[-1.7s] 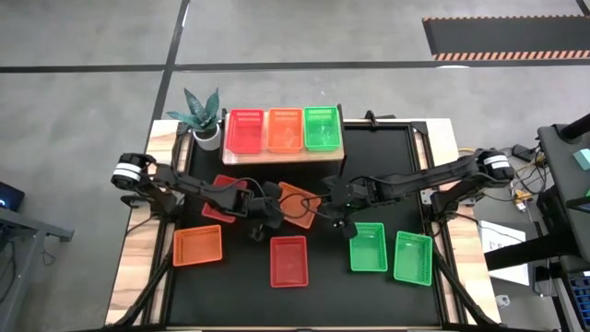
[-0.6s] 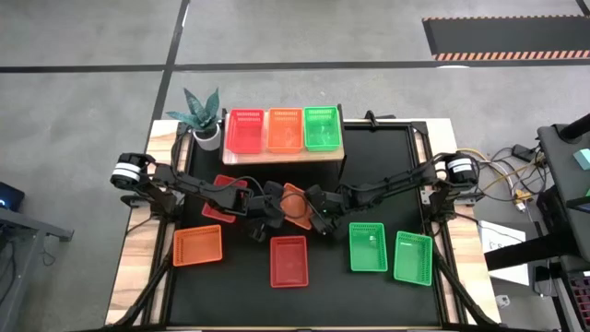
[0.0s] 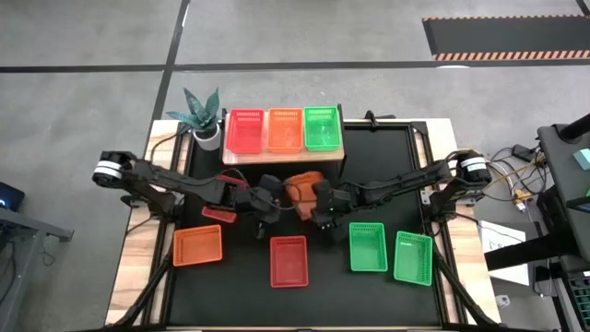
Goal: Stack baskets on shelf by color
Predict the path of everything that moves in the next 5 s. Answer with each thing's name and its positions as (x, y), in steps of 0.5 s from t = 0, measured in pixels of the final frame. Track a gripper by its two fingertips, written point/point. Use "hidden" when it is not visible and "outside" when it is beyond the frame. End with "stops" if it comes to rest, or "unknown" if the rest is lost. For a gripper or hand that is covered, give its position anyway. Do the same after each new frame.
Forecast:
orange plastic basket: (306, 195) (302, 196) (298, 167) (291, 120) (284, 119) (288, 124) (287, 128) stops
left gripper: (289, 184)/(291, 207) (272, 183)/(271, 199) (256, 180)/(255, 192) (250, 178)/(248, 189) (250, 178)/(248, 189) (250, 178)/(248, 189) (250, 178)/(248, 189) (250, 178)/(248, 189) (250, 178)/(248, 189) (250, 178)/(248, 189) (258, 181)/(256, 192)
right gripper: (312, 207)/(310, 210) (312, 210)/(309, 213) (306, 186)/(303, 188) (291, 144)/(287, 145) (284, 141)/(280, 141) (289, 144)/(284, 146) (289, 146)/(282, 148) (305, 127)/(298, 130) (304, 128)/(300, 130) (302, 128)/(298, 130) (313, 151)/(312, 159)

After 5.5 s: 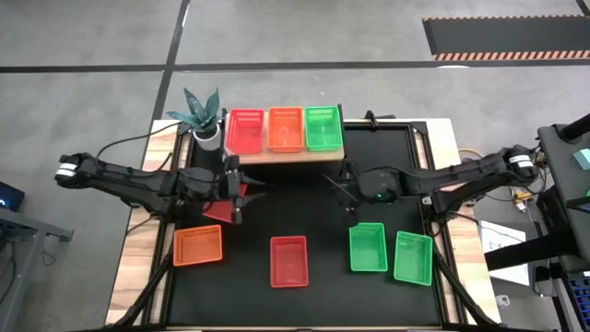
red plastic basket: (225, 198) (225, 198) (225, 198) (225, 198) (225, 198) (225, 199) (224, 199) (224, 200) (249, 191) (254, 157) (240, 117)
left gripper: (265, 184)/(265, 195) (253, 217)/(258, 226) (231, 228)/(241, 235) (222, 222)/(232, 228) (217, 215)/(228, 221) (217, 213)/(226, 219) (219, 216)/(226, 219) (221, 218)/(225, 219) (241, 210)/(245, 211) (246, 178)/(250, 179) (239, 139)/(243, 140)
right gripper: (323, 174)/(326, 187) (339, 179)/(337, 188) stops

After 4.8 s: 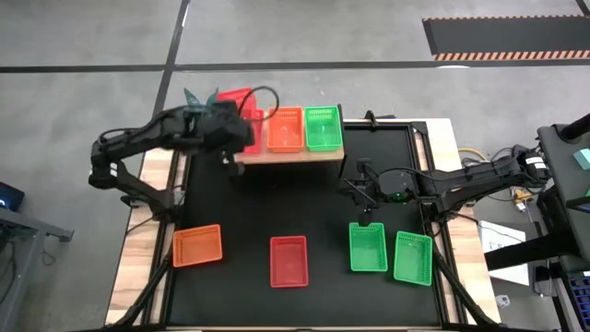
red plastic basket: (237, 115) (244, 120) (245, 122) (246, 125) (247, 126) stops
left gripper: (237, 137)/(241, 138) (242, 142)/(246, 143) (243, 144)/(247, 145) (244, 147)/(247, 148) (245, 148)/(249, 148) (243, 146)/(252, 151) (243, 145)/(254, 152) (255, 170)/(263, 180) (254, 196)/(261, 205) (254, 211)/(260, 220) (254, 211)/(261, 220)
right gripper: (339, 184)/(336, 191) (339, 184)/(336, 191) (339, 184)/(336, 191) (339, 184)/(336, 191) (339, 184)/(336, 191) (339, 184)/(336, 191) (339, 184)/(336, 191) (337, 187)/(335, 195) (333, 203)/(334, 215) (335, 223)/(337, 238) (351, 247)/(347, 259)

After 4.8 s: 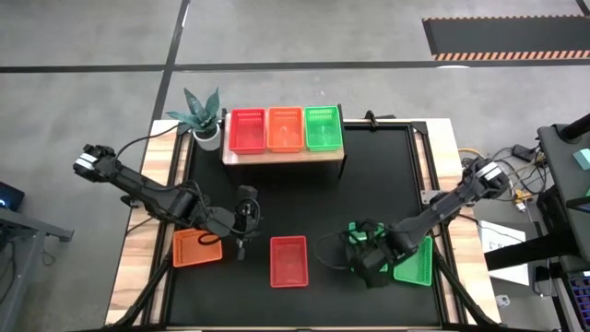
green plastic basket: (368, 247) (368, 247) (368, 247) (368, 247) (368, 248) (358, 248) (328, 211) (318, 144) (319, 129) (321, 127) (323, 126)
left gripper: (254, 211)/(261, 220) (254, 211)/(261, 220) (254, 211)/(261, 220) (254, 211)/(261, 220) (255, 211)/(262, 220) (258, 211)/(258, 220) (246, 195)/(244, 202) (239, 190)/(237, 197) stops
right gripper: (343, 239)/(342, 255) (363, 258)/(355, 267) (368, 264)/(360, 271) (369, 267)/(364, 272) (369, 269)/(365, 271) (361, 270)/(357, 272) (334, 235)/(330, 236) (321, 169)/(317, 171) (321, 153)/(317, 155) (323, 151)/(320, 152) (326, 148)/(322, 149)

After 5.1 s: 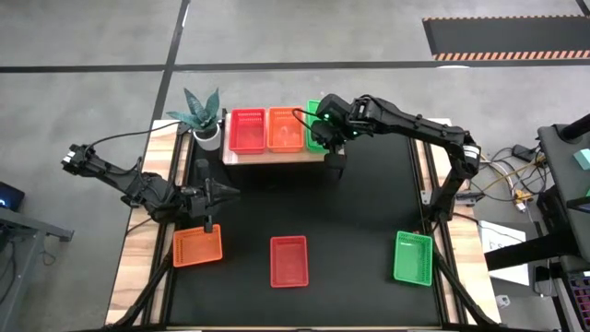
left gripper: (241, 191)/(240, 197) (241, 191)/(240, 197) (241, 191)/(240, 197) (241, 191)/(240, 197) (250, 195)/(248, 203) (263, 206)/(261, 215) (273, 221)/(270, 231) (280, 234)/(271, 245) (281, 241)/(267, 250) (279, 243)/(267, 249) (276, 243)/(268, 247)
right gripper: (326, 148)/(323, 148) (327, 148)/(322, 150) (327, 146)/(319, 150) (315, 156)/(308, 164) (301, 179)/(301, 189) (313, 186)/(313, 196) (324, 189)/(321, 198) (329, 191)/(324, 199) stops

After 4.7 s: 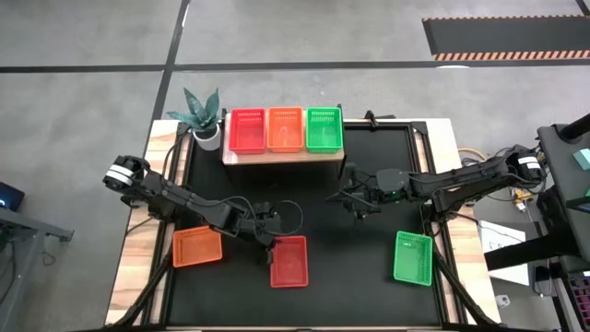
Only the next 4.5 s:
red plastic basket: (289, 261) (288, 260) (287, 258) (280, 251) (271, 241) (262, 231) (262, 231) (262, 231) (262, 227) (260, 203)
left gripper: (277, 243)/(267, 248) (275, 243)/(268, 247) (272, 243)/(268, 246) (266, 238)/(262, 240) (259, 232)/(253, 234) (252, 226)/(245, 228) (255, 238)/(253, 241) (258, 250)/(262, 255) (258, 247)/(261, 250) (255, 224)/(259, 227)

